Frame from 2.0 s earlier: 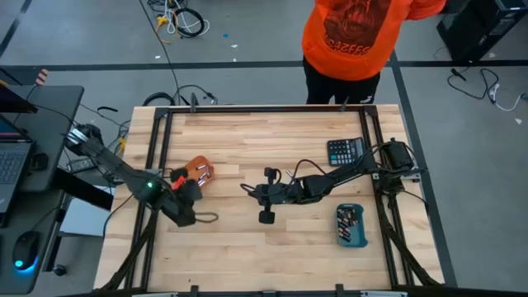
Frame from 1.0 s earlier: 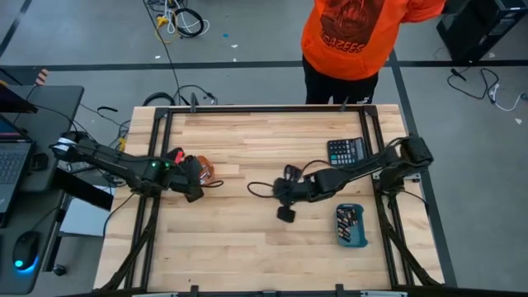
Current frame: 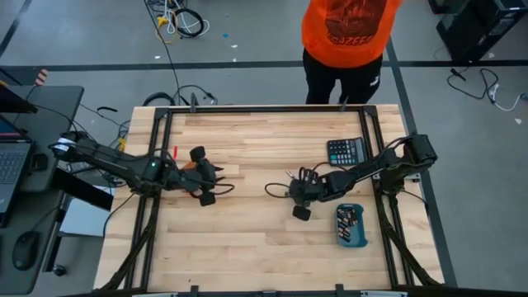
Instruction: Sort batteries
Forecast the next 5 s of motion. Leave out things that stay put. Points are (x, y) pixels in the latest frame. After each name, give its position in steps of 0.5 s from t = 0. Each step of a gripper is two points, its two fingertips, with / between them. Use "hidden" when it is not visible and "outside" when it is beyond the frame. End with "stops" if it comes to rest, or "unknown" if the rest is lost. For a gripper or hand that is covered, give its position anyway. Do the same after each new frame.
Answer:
black and copper battery: hidden hidden (266, 193) (249, 190) (248, 191) (248, 192) (249, 189) (220, 170) (201, 173) (199, 172) hidden
robot's left gripper: (223, 169)/(225, 176) (232, 178)/(233, 186) (232, 181)/(233, 188) (241, 185)/(241, 192) (248, 186)/(248, 194) (248, 190)/(247, 194) (247, 187)/(247, 188) (222, 167)/(222, 168) (198, 171)/(201, 174) (201, 167)/(206, 173) (205, 172)/(208, 179)
robot's right gripper: (293, 198)/(295, 193) (293, 196)/(293, 195) (274, 196)/(274, 194) (253, 191)/(253, 190) (252, 193)/(252, 191) (252, 193)/(251, 191) (252, 194)/(252, 189) (263, 184)/(264, 178) (261, 176)/(262, 170) (272, 160)/(275, 156) (283, 164)/(287, 160)

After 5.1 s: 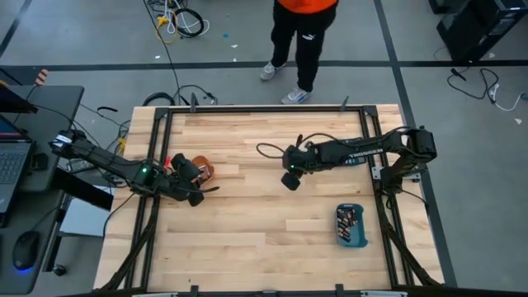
silver battery: hidden hidden hidden hidden hidden (229, 164) (202, 170) (197, 172) stops
robot's left gripper: (205, 172)/(208, 179) (205, 173)/(208, 180) (205, 173)/(209, 180) (207, 174)/(210, 180) (207, 173)/(210, 180) (199, 149)/(203, 157) (186, 139)/(189, 147) (187, 140)/(190, 148) (193, 149)/(196, 157) (199, 158)/(201, 166) (210, 181)/(208, 191)
robot's right gripper: (289, 167)/(292, 163) (290, 175)/(293, 171) (291, 178)/(292, 176) (286, 177)/(287, 177) (257, 173)/(258, 173) (229, 161)/(229, 161) (196, 167)/(196, 167) (197, 165)/(200, 161) (192, 179)/(194, 173) (222, 190)/(223, 183) (266, 193)/(266, 188)

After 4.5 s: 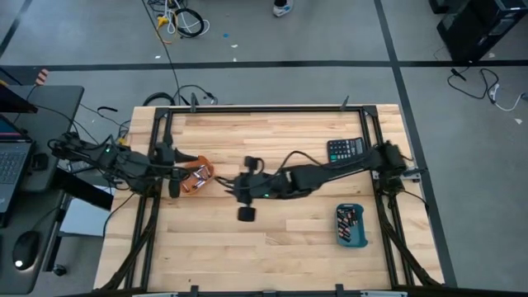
teal tray: (351, 225) (351, 225) (351, 225) (351, 225) (351, 225) (351, 225) (351, 225) (351, 225) (351, 223) (351, 220) (350, 207)
robot's left gripper: (199, 158)/(201, 166) (210, 181)/(208, 191) (209, 154)/(209, 163) (182, 154)/(182, 158) (189, 153)/(189, 155) (192, 146)/(193, 148) stops
robot's right gripper: (222, 190)/(223, 183) (266, 193)/(266, 188) (302, 164)/(302, 163) (321, 163)/(321, 163) (311, 166)/(311, 166) (347, 214)/(347, 214) (352, 211)/(352, 211) (347, 206)/(347, 206) (349, 214)/(349, 214) (348, 204)/(348, 204) (348, 190)/(348, 190)

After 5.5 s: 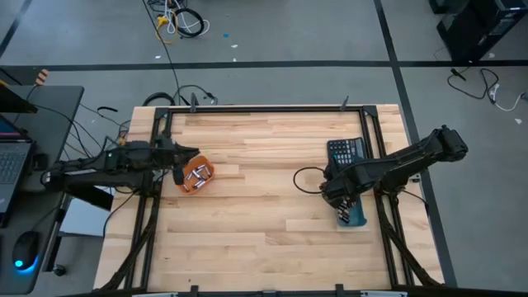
orange tray: (193, 175) (193, 173) (193, 172) (193, 169) (194, 166) (194, 163) stops
black and copper battery: (196, 173) hidden hidden hidden hidden (196, 160) stops
silver battery: (199, 174) hidden hidden hidden hidden (199, 161) stops
robot's left gripper: (199, 149)/(199, 151) (206, 167)/(206, 167) (208, 164)/(208, 164) (198, 149)/(198, 149) (202, 140)/(202, 141) (210, 152)/(210, 152) (208, 159)/(208, 159) (208, 175)/(208, 175) (201, 180)/(201, 180) (199, 197)/(199, 197) (199, 197)/(199, 197)
robot's right gripper: (341, 181)/(341, 181) (329, 182)/(329, 182) (327, 182)/(327, 182) (327, 181)/(327, 181) (316, 177)/(316, 177) (284, 177)/(284, 177) (310, 155)/(310, 155) (326, 160)/(326, 160) (326, 173)/(326, 173) stops

